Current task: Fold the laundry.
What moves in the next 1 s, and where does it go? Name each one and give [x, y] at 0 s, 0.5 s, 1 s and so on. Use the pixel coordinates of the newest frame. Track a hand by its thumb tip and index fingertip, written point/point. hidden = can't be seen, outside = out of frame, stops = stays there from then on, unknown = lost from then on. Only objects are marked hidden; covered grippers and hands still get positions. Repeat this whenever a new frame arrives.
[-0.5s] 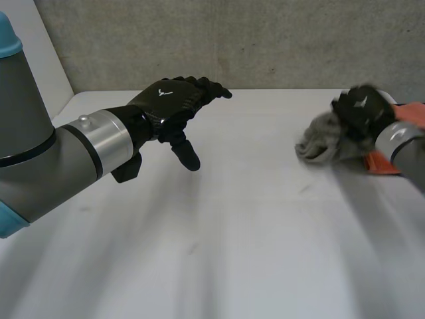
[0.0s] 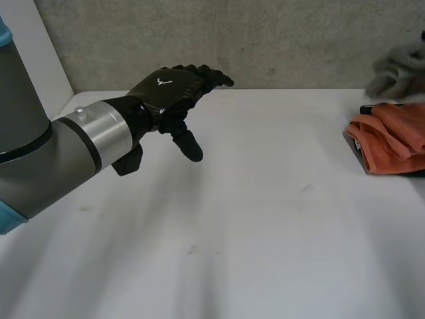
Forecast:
grey towel: [402, 74] [400, 120] [399, 121]
left black-gloved robot hand: [199, 158]/[232, 84] [201, 157]/[234, 81] [218, 174]/[256, 96]

